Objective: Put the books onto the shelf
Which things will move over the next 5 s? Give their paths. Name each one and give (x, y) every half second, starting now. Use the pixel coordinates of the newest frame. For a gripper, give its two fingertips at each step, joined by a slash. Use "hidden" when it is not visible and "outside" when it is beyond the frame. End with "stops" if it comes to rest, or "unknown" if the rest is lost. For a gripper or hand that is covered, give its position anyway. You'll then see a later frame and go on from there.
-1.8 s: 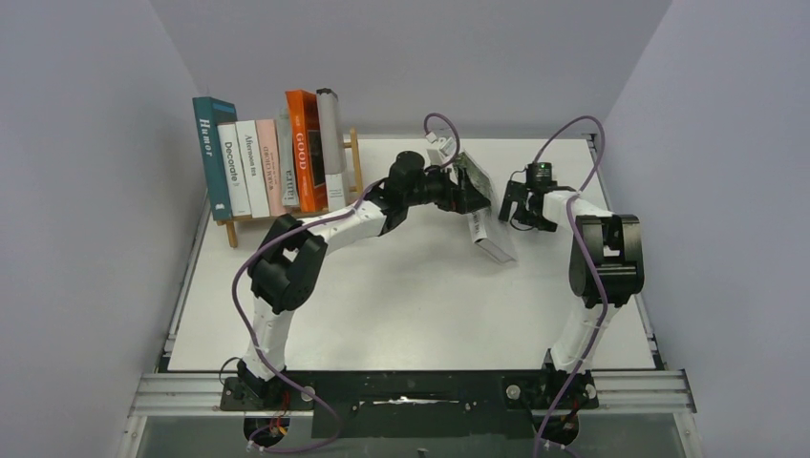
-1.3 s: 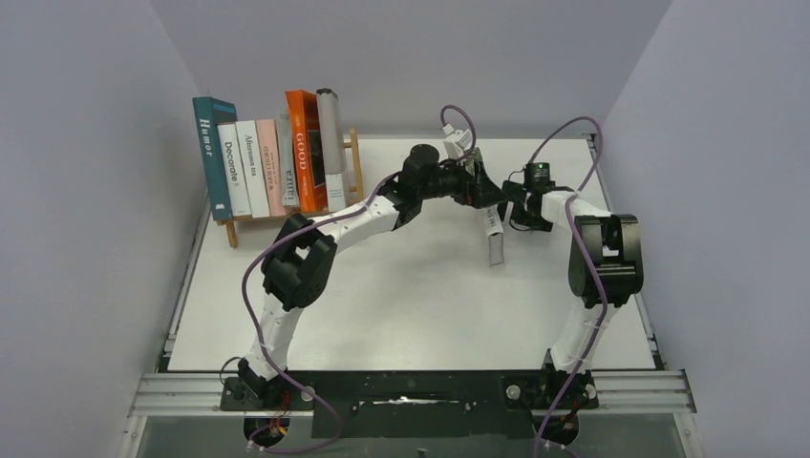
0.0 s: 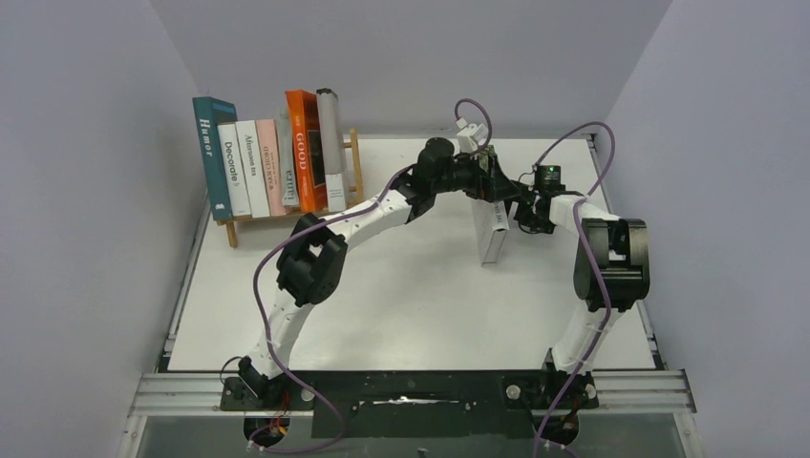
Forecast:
robot's left gripper: (502, 185)/(520, 191) (498, 183)/(517, 189) (497, 182)/(516, 188) (494, 179)/(514, 185) (490, 172)/(511, 178) (465, 138)/(494, 138) (447, 152)/(479, 149) (463, 171)/(493, 168) (469, 174)/(498, 171) stops
robot's right gripper: (499, 219)/(529, 227) (500, 219)/(530, 228) (506, 220)/(536, 230) (506, 220)/(536, 230) (506, 220)/(536, 230) (508, 218)/(538, 229) (513, 210)/(544, 221) (510, 215)/(541, 226) (504, 214)/(535, 225) (498, 215)/(528, 224) (493, 213)/(523, 222)

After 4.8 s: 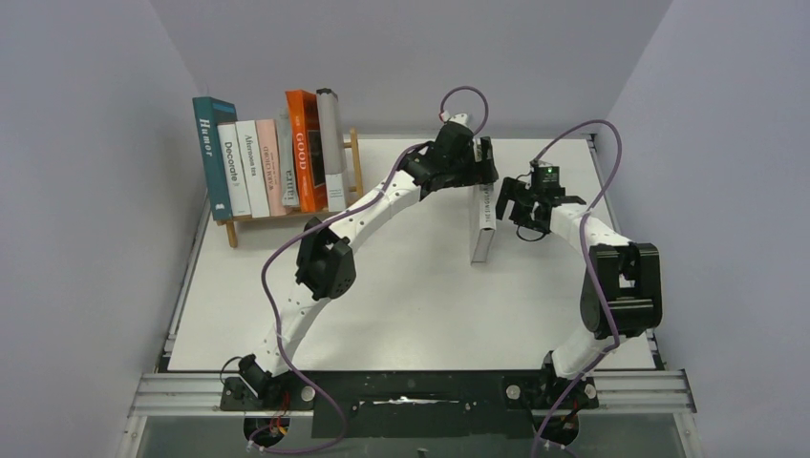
white palm-leaf book: (483, 202) (477, 207) (471, 212) (465, 216) (468, 213) (470, 210) (466, 210) (449, 195) (371, 114) (342, 108) (337, 121)
robot's left gripper: (469, 180)/(498, 176) (466, 187)/(494, 184) (456, 186)/(484, 182) (457, 191)/(484, 187) (464, 187)/(486, 183) (472, 190)/(490, 187) (469, 194)/(478, 194) (457, 178)/(466, 179) (365, 80)/(379, 79) (338, 113)/(352, 112) (327, 113)/(340, 112)
robot's right gripper: (493, 216)/(524, 224) (491, 206)/(521, 215) (482, 204)/(512, 212) (481, 208)/(510, 216) (483, 222)/(512, 231) stops

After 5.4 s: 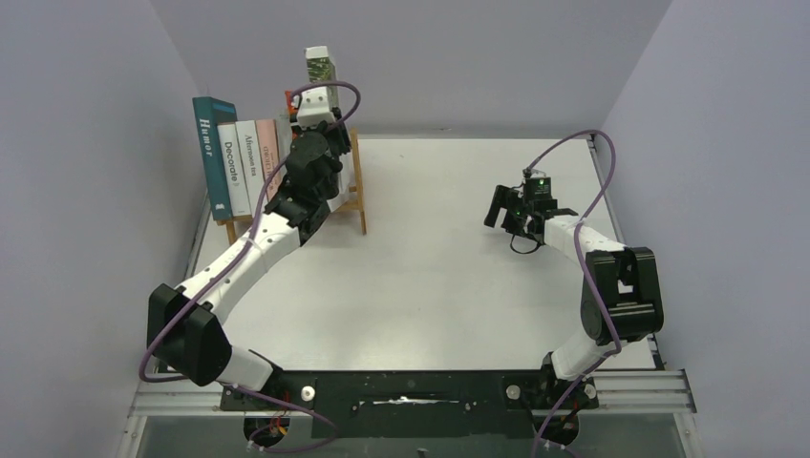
white palm-leaf book: (329, 125) (338, 140) (339, 147) stops
robot's left gripper: (323, 116)/(336, 114) (332, 137)/(344, 135) (337, 144)/(349, 143) (338, 144)/(349, 142) (328, 143)/(354, 139) (320, 90)/(359, 85) (289, 83)/(333, 84) (300, 88)/(343, 98) (327, 102)/(367, 111) (326, 126)/(364, 136) (310, 127)/(349, 135)
robot's right gripper: (485, 222)/(515, 230) (485, 222)/(515, 230) (485, 222)/(515, 230) (485, 222)/(515, 230) (485, 222)/(515, 230) (484, 221)/(514, 229) (514, 184)/(548, 196) (506, 198)/(540, 209) (418, 154)/(452, 151) (352, 163)/(384, 151) (345, 168)/(376, 157)

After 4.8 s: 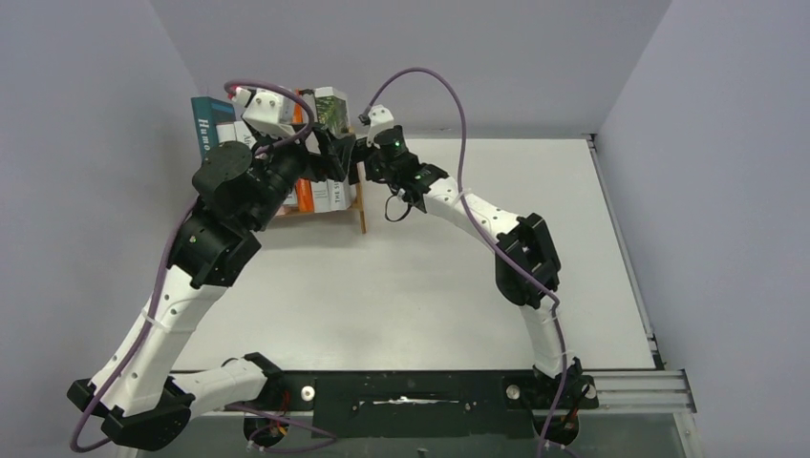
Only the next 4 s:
white palm-leaf book: (335, 148) (333, 147) (333, 147) (356, 149) (421, 146) (449, 137) stops
wooden book rack: (291, 189) (290, 187) (290, 187) (313, 193) (374, 189) (399, 179) stops
teal Humor book: (218, 158) (216, 158) (216, 158) (239, 163) (308, 167) (335, 152) stops
white Decorate book: (233, 170) (232, 170) (232, 170) (256, 175) (326, 176) (355, 162) stops
white Afternoon Tea book: (252, 168) (251, 168) (251, 168) (275, 173) (344, 173) (370, 161) stops
pink book: (270, 167) (268, 167) (268, 167) (292, 172) (362, 171) (388, 159) stops
small grey book: (285, 158) (284, 158) (283, 158) (308, 161) (377, 158) (403, 148) stops
orange GOOD book: (299, 151) (297, 151) (297, 151) (322, 153) (389, 151) (417, 142) stops
tall grey and white book: (315, 149) (314, 149) (314, 149) (339, 151) (406, 149) (433, 141) stops
robot's left gripper: (315, 126)/(353, 135) (306, 131)/(345, 138) (306, 134)/(345, 141) (308, 133)/(346, 140) (320, 132)/(358, 138) (335, 132)/(371, 138) stops
robot's right gripper: (344, 167)/(375, 155) (346, 171)/(378, 160) (350, 169)/(363, 165) (370, 172)/(375, 171) (439, 164)/(444, 163) (462, 158)/(471, 157) (474, 136)/(490, 135) (525, 137)/(563, 152) unknown

